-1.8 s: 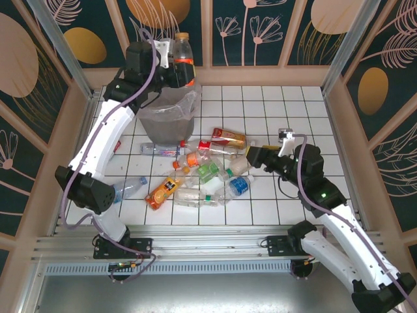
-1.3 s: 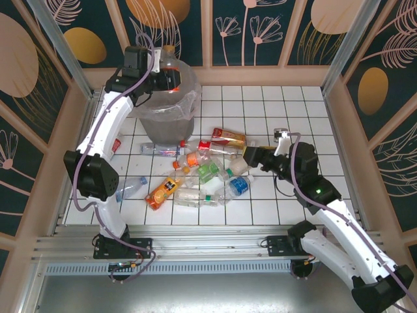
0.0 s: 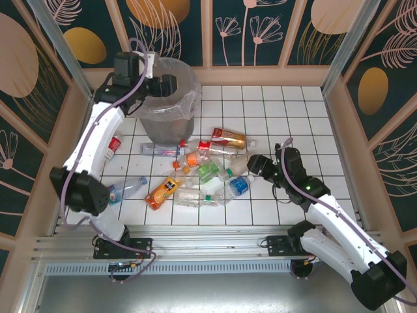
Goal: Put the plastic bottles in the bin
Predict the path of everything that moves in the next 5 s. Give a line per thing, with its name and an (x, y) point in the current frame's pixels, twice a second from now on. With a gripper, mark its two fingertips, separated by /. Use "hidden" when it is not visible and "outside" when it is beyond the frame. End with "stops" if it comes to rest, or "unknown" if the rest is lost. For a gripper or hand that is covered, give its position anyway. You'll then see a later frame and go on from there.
water bottle with blue label: (234, 189) (234, 189) (234, 189) (234, 189) (234, 189) (234, 183) (242, 180) (253, 182) (253, 182) (254, 179) (256, 164)
clear bottle with green neck band: (239, 166) (239, 166) (239, 166) (239, 166) (239, 166) (242, 161) (245, 158) stops
robot's left gripper: (155, 81)/(174, 82) (169, 106)/(188, 113) (189, 144)/(204, 152) (191, 142)/(206, 151) (192, 143)/(207, 152) (195, 146)/(209, 155) (198, 149)/(212, 158) (201, 152)/(215, 161) (203, 155)/(217, 164) (212, 160)/(225, 169) (224, 165)/(237, 173)
robot's right gripper: (251, 161)/(265, 167) (255, 175)/(266, 183) (248, 176)/(258, 186) (237, 183)/(249, 194) (232, 182)/(244, 193) (231, 175)/(242, 185) (241, 170)/(252, 179) (248, 176)/(265, 184) (250, 171)/(264, 179) (250, 171)/(262, 177) (252, 154)/(263, 158)

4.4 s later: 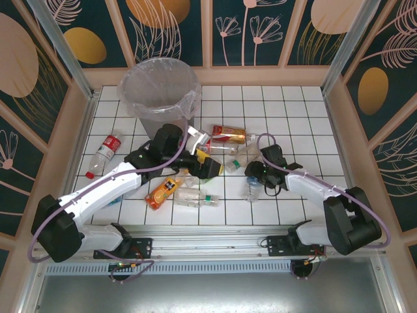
water bottle with blue label: (253, 182) (255, 167) (252, 159) (247, 156) (246, 155) (244, 151) (224, 119) (201, 87) (176, 71) hidden hidden
robot's left gripper: (210, 158)/(223, 167) (219, 164)/(232, 172) (232, 164)/(245, 172) (238, 164)/(249, 171) (242, 165)/(250, 170) (241, 163)/(248, 166) (225, 143)/(235, 146) (196, 96)/(209, 99) (163, 79)/(178, 81) (158, 90)/(173, 91) (159, 91)/(176, 92)
robot's right gripper: (249, 172)/(262, 178) (253, 158)/(264, 163) (245, 146)/(256, 149) (240, 146)/(249, 147) (239, 144)/(249, 146) (239, 143)/(252, 145) (245, 150)/(261, 146) (241, 151)/(256, 146) (238, 152)/(253, 147) (239, 148)/(255, 146) (244, 145)/(262, 146)

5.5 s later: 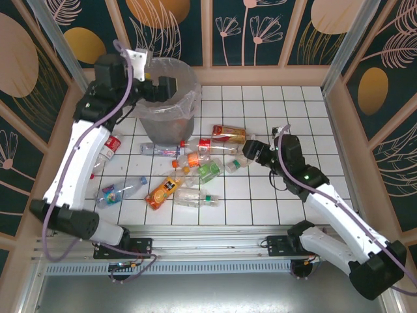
robot's left gripper: (150, 76)/(174, 81) (181, 127)/(196, 136) (199, 152)/(210, 162) (199, 154)/(210, 165) (200, 155)/(211, 165) (202, 157)/(212, 167) (204, 158)/(214, 167) (217, 165)/(227, 171) (230, 164)/(241, 169) (240, 165)/(248, 170) (243, 167)/(248, 169)
robot's right gripper: (247, 145)/(263, 150) (254, 144)/(269, 155) (251, 147)/(265, 159) (247, 145)/(260, 156) (246, 143)/(259, 153) (246, 142)/(258, 151) (250, 140)/(260, 147) (247, 129)/(258, 134) (242, 133)/(253, 137) (242, 136)/(252, 140) (245, 135)/(255, 139)

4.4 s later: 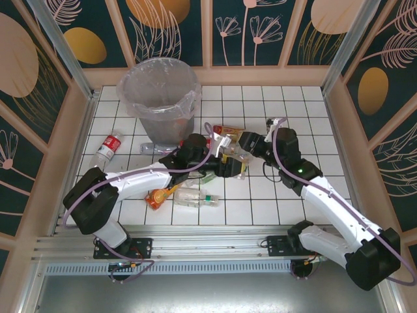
clear bottle with green neck band: (243, 155) (243, 155) (243, 155) (222, 134) (194, 105) (165, 76) (158, 76) hidden hidden hidden hidden
robot's left gripper: (236, 162)/(245, 167) (243, 167)/(249, 170) (243, 167)/(248, 169) (242, 156)/(248, 158) (220, 109)/(229, 111) (170, 83)/(180, 83) (153, 89)/(164, 88) (155, 92)/(167, 90) (151, 89)/(168, 92) (174, 139)/(186, 145) (182, 146)/(192, 152)
robot's right gripper: (242, 136)/(252, 139) (244, 135)/(254, 139) (244, 135)/(257, 139) (250, 136)/(267, 138) (249, 144)/(266, 144) (246, 145)/(264, 145) (244, 145)/(262, 147) (243, 146)/(261, 147) (231, 152)/(249, 149) (231, 144)/(251, 138) (231, 134)/(250, 125)

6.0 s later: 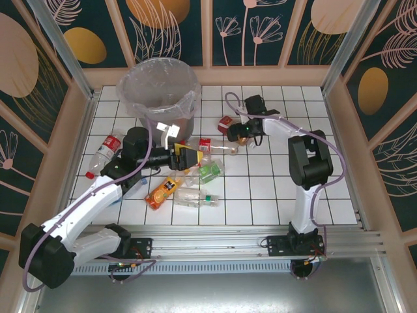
red and gold tea bottle: (235, 132) (235, 132) (235, 132) (235, 132) (231, 134) (225, 139) (219, 145) (217, 142) (209, 123) (177, 79) (165, 72)
robot's left gripper: (192, 150)/(202, 154) (193, 150)/(204, 155) (195, 151)/(206, 156) (196, 151)/(207, 155) (203, 146)/(214, 146) (206, 138)/(218, 134) (210, 137)/(220, 133) (209, 137)/(217, 134) (203, 109)/(214, 109) (164, 63)/(180, 63) (145, 55)/(161, 54)
robot's right gripper: (231, 136)/(248, 132) (233, 140)/(249, 136) (233, 139)/(248, 134) (234, 139)/(246, 135) (238, 137)/(250, 135) (224, 148)/(235, 145) (217, 158)/(228, 154) (214, 160)/(229, 154) (219, 159)/(234, 149) (221, 158)/(235, 147) (222, 154)/(236, 144)

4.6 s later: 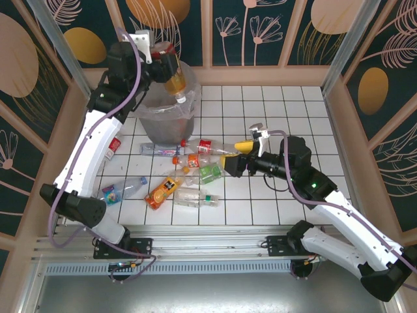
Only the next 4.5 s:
red and gold tea bottle: (171, 70) (164, 75) (166, 87) (169, 96) (171, 104) stops
clear cola bottle with red label: (210, 147) (210, 147) (210, 147) (210, 147) (210, 147) (210, 147) (209, 147) (209, 146) (210, 145) (218, 139)
robot's left gripper: (157, 57)/(172, 57) (149, 61)/(164, 61) (157, 76)/(172, 77) (157, 78)/(177, 79) (151, 69)/(175, 70) (167, 115)/(184, 119) (182, 146)/(194, 149) (188, 148)/(200, 151) (190, 148)/(201, 152) (191, 149)/(203, 153)
robot's right gripper: (221, 157)/(235, 146) (222, 152)/(238, 144) (224, 150)/(241, 144) (224, 149)/(241, 144) (224, 154)/(242, 148) (223, 148)/(241, 140) (222, 152)/(238, 142) (220, 151)/(235, 140) (221, 151)/(235, 141) (234, 159)/(251, 151)

